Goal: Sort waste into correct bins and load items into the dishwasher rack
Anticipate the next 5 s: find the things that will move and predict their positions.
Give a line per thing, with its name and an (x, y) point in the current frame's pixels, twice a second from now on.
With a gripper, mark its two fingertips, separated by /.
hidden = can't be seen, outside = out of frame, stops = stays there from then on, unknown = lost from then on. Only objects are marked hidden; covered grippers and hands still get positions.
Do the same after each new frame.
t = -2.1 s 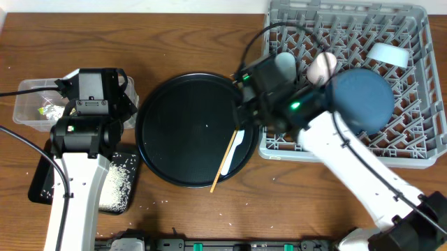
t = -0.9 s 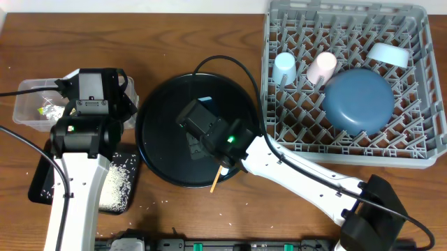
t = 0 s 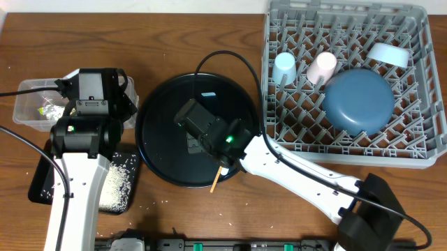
wooden chopstick: (227, 153) (227, 153) (227, 153) (227, 153) (227, 153) (227, 153) (227, 153) (226, 153) (226, 153) (228, 151) (241, 138)
robot's right gripper: (198, 133)/(198, 133) (198, 134)/(198, 134) (199, 139)/(199, 139) (196, 131)/(196, 131) (221, 152)/(225, 152) (220, 154)/(227, 156) (220, 155)/(228, 158) (223, 158)/(230, 161) (225, 156)/(228, 157) (228, 157)/(228, 157) (233, 141)/(233, 141)

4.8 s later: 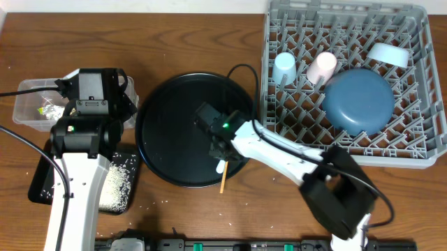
wooden chopstick: (228, 150) (269, 120) (329, 97) (320, 92) (311, 97) (302, 102) stops
light blue plastic knife: (230, 146) (230, 146) (230, 146) (230, 146) (230, 146) (230, 146) (230, 146) (230, 146) (229, 146) (227, 143) (233, 127)
robot's right gripper: (229, 153)/(229, 153) (276, 116)/(276, 116) (330, 96)/(330, 96) (318, 93)/(318, 93) (309, 91)/(318, 91) (293, 75)/(298, 75) (223, 126)/(230, 126) (223, 146)/(232, 149) (226, 152)/(231, 154) (226, 151)/(226, 151) (221, 134)/(221, 134)

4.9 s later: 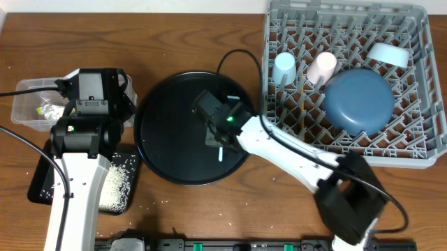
light blue plastic knife: (223, 132) (273, 108) (313, 90) (315, 94) (311, 96) stops
robot's right gripper: (222, 137)/(222, 137) (256, 109)/(256, 109) (320, 93)/(320, 93) (316, 98)/(316, 98) (306, 98)/(319, 99) (303, 77)/(342, 79) (324, 71)/(368, 74) (349, 43)/(400, 51) (395, 99)/outside (386, 141)/(432, 151) (362, 129)/(398, 137)

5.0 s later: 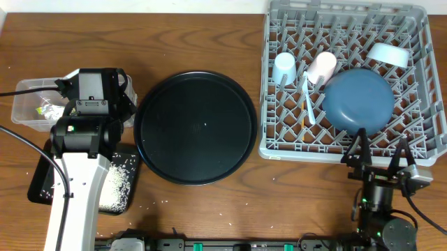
robot's left gripper: (78, 125)/(112, 101) (78, 125)/(112, 101) (78, 125)/(112, 101) (78, 125)/(112, 101) (67, 134)/(103, 106) (89, 176)/(117, 153) (109, 145)/(132, 131) (115, 147)/(145, 137) (117, 145)/(154, 141) stops
robot's right gripper: (362, 129)/(398, 137) (345, 135)/(381, 143) (341, 138)/(378, 145) stops

